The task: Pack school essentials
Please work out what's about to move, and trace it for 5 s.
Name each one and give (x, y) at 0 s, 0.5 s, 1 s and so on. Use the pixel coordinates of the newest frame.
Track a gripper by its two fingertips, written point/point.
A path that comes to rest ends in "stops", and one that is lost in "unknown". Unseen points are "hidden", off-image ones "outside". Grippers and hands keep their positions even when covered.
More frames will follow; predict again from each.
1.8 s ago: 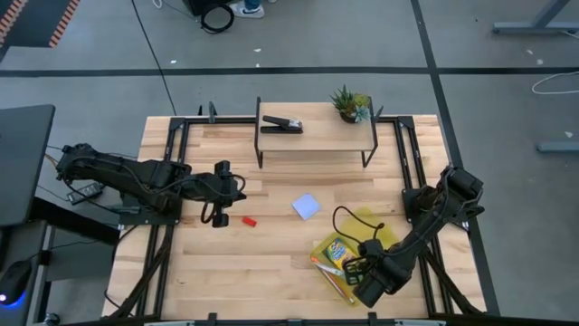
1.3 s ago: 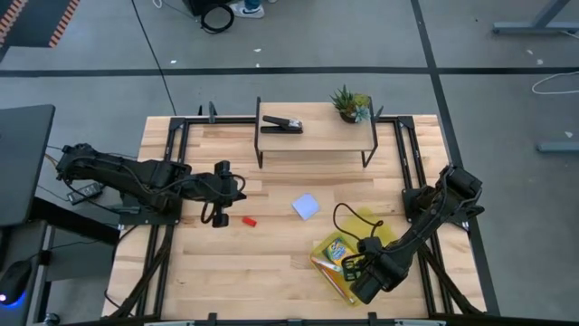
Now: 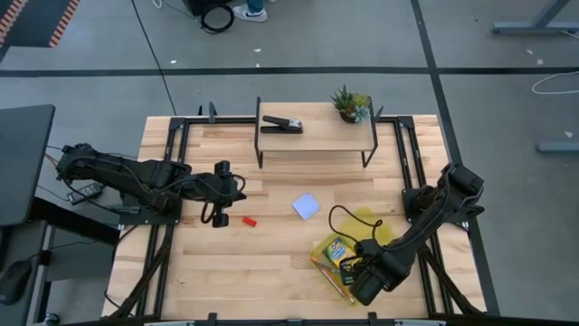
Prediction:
red eraser: (249, 221) (249, 221) (249, 221) (249, 221) (249, 221) (249, 221) (260, 222) (272, 223) (283, 224) (312, 227) (319, 237)
robot's left gripper: (246, 196)/(246, 198) (246, 197)/(246, 198) (246, 197)/(246, 198) (243, 210)/(243, 213) (245, 217)/(242, 228) (250, 217)/(247, 229) (250, 222)/(247, 230) (252, 225)/(251, 227) (283, 223)/(282, 226) (314, 225)/(313, 229) (327, 233)/(326, 237)
robot's right gripper: (362, 276)/(370, 276) (358, 266)/(365, 266) (349, 267)/(356, 265) (326, 249)/(332, 246) (318, 233)/(323, 228) (320, 232)/(325, 227) (321, 233)/(326, 228) (327, 227)/(332, 222) (341, 195)/(347, 191) (348, 200)/(353, 197) (355, 209)/(361, 206)

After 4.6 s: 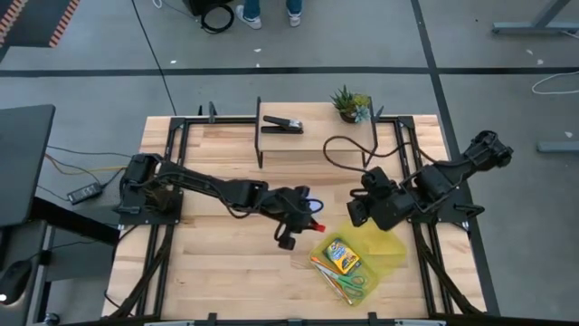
red eraser: (318, 227) (319, 240) (321, 252) (323, 261) (322, 258) stops
robot's left gripper: (317, 225)/(316, 228) (331, 238)/(330, 243) (328, 259)/(326, 263) (325, 260)/(323, 264) (325, 256)/(321, 267) (326, 240)/(323, 250) (308, 214)/(306, 223) (302, 202)/(303, 214) (298, 193)/(307, 208) (297, 200)/(290, 217) (304, 200)/(295, 212)
robot's right gripper: (348, 204)/(354, 201) (357, 208)/(362, 206) (359, 204)/(364, 202) (359, 204)/(364, 202) (359, 204)/(364, 201) (358, 202)/(364, 200) stops

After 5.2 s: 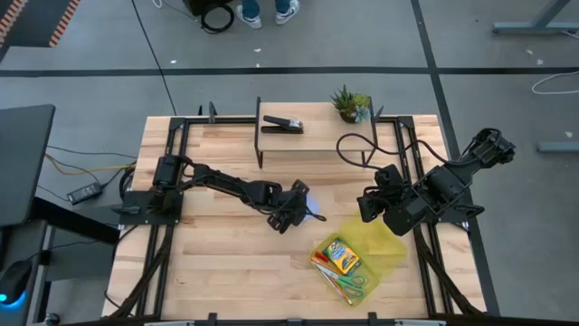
light blue sticky note pad: (306, 206) (306, 206) (306, 206) (307, 206) (310, 210) (316, 221) (328, 245) (331, 266) (340, 266) (347, 261) (345, 259)
robot's left gripper: (304, 201)/(295, 212) (301, 205)/(297, 210) (298, 207)/(298, 208) (299, 208)/(299, 208) (301, 209)/(301, 209) (308, 216)/(308, 216) (316, 241)/(316, 241) (321, 261)/(321, 261) (329, 260)/(329, 260) (339, 261)/(339, 261) (337, 253)/(336, 254)

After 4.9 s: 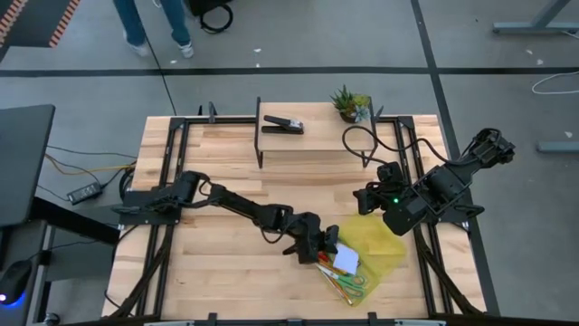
robot's left gripper: (338, 253)/(337, 253) (337, 254)/(332, 256) (340, 250)/(336, 254) (325, 243)/(324, 244) (292, 226)/(292, 227) (262, 199)/(262, 199) (231, 174)/(231, 175) (207, 163)/(207, 163) (192, 154)/(192, 154) (189, 155)/(189, 156) (189, 160)/(189, 160)
robot's right gripper: (355, 193)/(360, 192) (355, 193)/(360, 192) (357, 196)/(363, 194) (366, 182)/(368, 181) (376, 159)/(377, 159) (391, 146)/(391, 146) (397, 139)/(397, 139) (385, 153)/(385, 153) (361, 165)/(361, 165) (351, 151)/(351, 151) (367, 149)/(367, 149)

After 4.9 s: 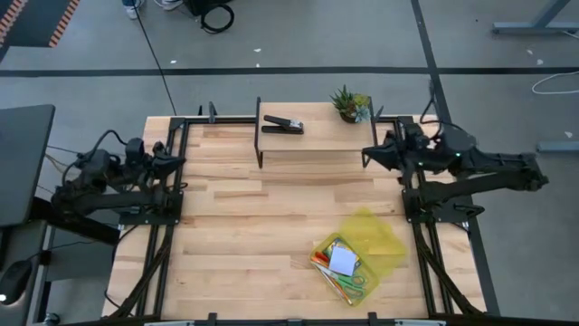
robot's left gripper: (187, 159)/(186, 159) (205, 163)/(205, 163) (218, 169)/(218, 169) (219, 172)/(219, 172) (221, 174)/(220, 175) (226, 180)/(226, 181) stops
robot's right gripper: (361, 151)/(361, 151) (373, 151)/(373, 151) (366, 158)/(366, 158) (359, 170)/(359, 170) (356, 174)/(356, 174) (355, 175)/(355, 175) (353, 197)/(353, 197) stops

